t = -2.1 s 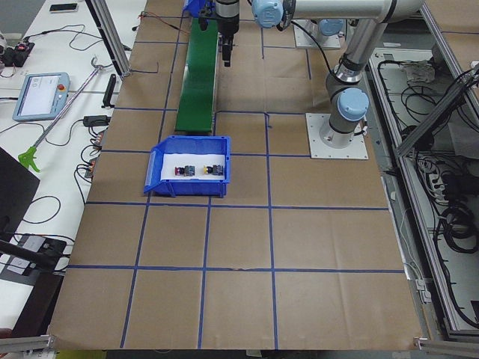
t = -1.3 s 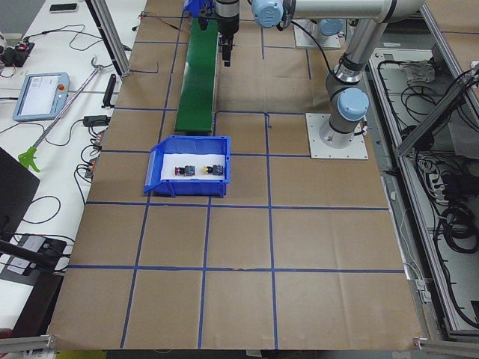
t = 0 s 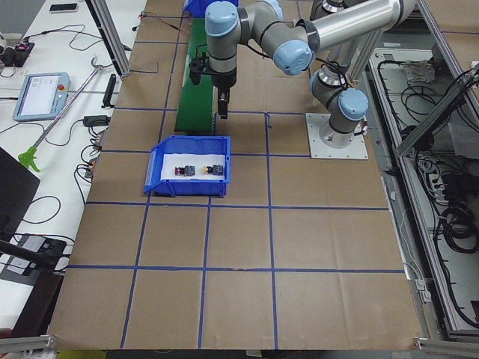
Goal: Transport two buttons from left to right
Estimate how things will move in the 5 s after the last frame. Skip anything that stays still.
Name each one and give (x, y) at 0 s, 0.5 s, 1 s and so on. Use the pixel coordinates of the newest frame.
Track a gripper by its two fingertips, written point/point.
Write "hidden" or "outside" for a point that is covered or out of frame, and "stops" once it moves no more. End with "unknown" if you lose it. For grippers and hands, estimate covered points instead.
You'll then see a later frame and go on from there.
yellow push button: (214, 171) (214, 171) (214, 171) (214, 171) (214, 171) (214, 171) (211, 165) (203, 151) (196, 136) (192, 103) (193, 102)
robot's left gripper: (224, 119)/(226, 99) (223, 150)/(225, 129) (219, 162)/(219, 141) (213, 169)/(213, 149) (215, 175)/(216, 156) (217, 178)/(217, 160) (216, 175)/(216, 167) (209, 166)/(209, 157) (201, 142)/(202, 133) (198, 106)/(199, 99) (197, 103)/(199, 96)

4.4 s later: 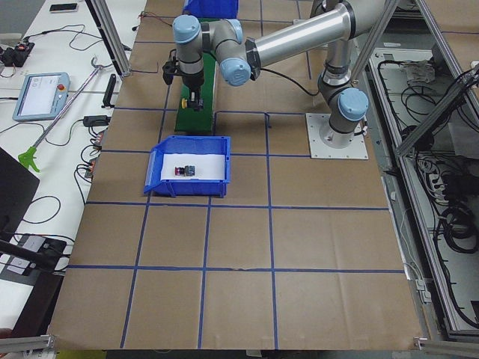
yellow push button: (192, 103) (193, 102) (194, 101) (195, 100) (195, 97) (196, 93) (196, 91) hidden hidden hidden (198, 76)
robot's left gripper: (198, 110)/(198, 102) (198, 101)/(199, 95) (198, 107)/(199, 100) (196, 105)/(196, 91) (194, 87)/(195, 71) (189, 100)/(191, 83) (190, 136)/(192, 118) (192, 157)/(193, 138) (188, 168)/(190, 149) (187, 175)/(189, 157) (186, 179)/(189, 161)

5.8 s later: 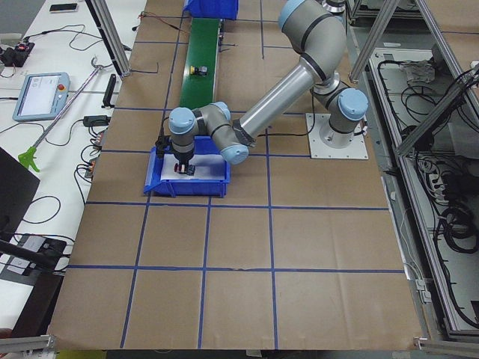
yellow push button: (198, 71) (199, 67) (199, 64) (200, 61) (200, 58) (200, 55) hidden hidden hidden hidden hidden
red push button: (185, 169) (184, 163) (184, 150) (185, 130) (186, 110) (191, 100) (194, 103) (196, 109) (197, 107) (198, 105) (198, 102)
robot's left gripper: (185, 174)/(186, 163) (183, 170)/(184, 162) (186, 159)/(187, 151) (190, 145)/(191, 136) (188, 116)/(188, 109) (192, 100)/(191, 93) (197, 110)/(196, 103) (199, 114)/(197, 108) (198, 114)/(195, 100) (205, 96)/(202, 81) (226, 72)/(224, 57)
robot's right gripper: outside outside outside outside (232, 4)/outside (216, 9)/outside (208, 18)/(209, 8) (206, 26)/(207, 17) (205, 31)/(207, 22) (205, 35)/(207, 26) (204, 36)/(206, 27)

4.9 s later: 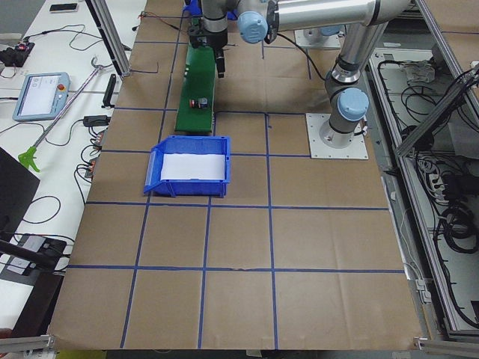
yellow push button: hidden hidden (201, 34) (195, 19) (192, 11) hidden hidden hidden hidden hidden hidden
red push button: (198, 103) (199, 100) (199, 96) (200, 93) (200, 90) (200, 87) (201, 84) (201, 81) (201, 77) (201, 74) (202, 71)
robot's left gripper: (221, 77)/(218, 62) (231, 68)/(228, 53) stops
robot's right gripper: (205, 35)/(206, 26) (205, 42)/(207, 33) (206, 45)/(207, 38) (198, 33)/(199, 29) (191, 3)/outside outside outside outside (224, 3)/outside (227, 6)/(227, 3) (225, 3)/outside

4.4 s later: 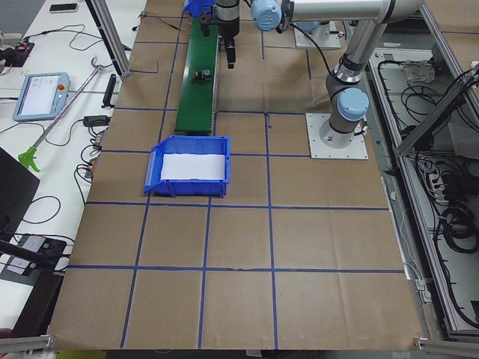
red push button: (201, 75) (202, 72) (202, 69) (202, 66) (203, 63) (203, 61) (203, 58) (203, 55) (204, 52) (204, 49) (204, 47)
robot's right gripper: (227, 6)/(227, 3) (225, 4)/outside outside outside outside outside (210, 6)/outside (210, 7)/outside (210, 7)/outside (209, 10)/(212, 2) (208, 16)/(211, 8)

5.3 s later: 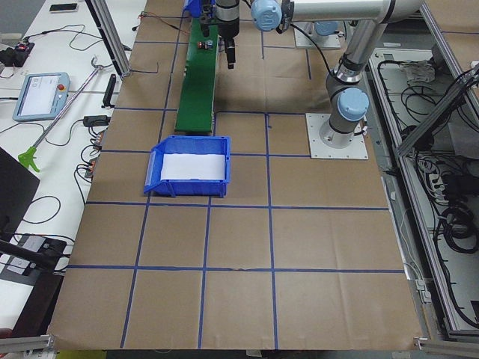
red push button: (204, 45) (205, 42) (205, 39) (205, 36) (205, 34) (205, 31) hidden hidden hidden hidden hidden
robot's right gripper: (207, 19)/(210, 11) (205, 24)/(208, 17) (205, 31)/(208, 23) (207, 36)/(210, 28) (209, 40)/(210, 34) (207, 34)/(208, 30) outside outside outside (210, 0)/outside (212, 4)/(212, 1)

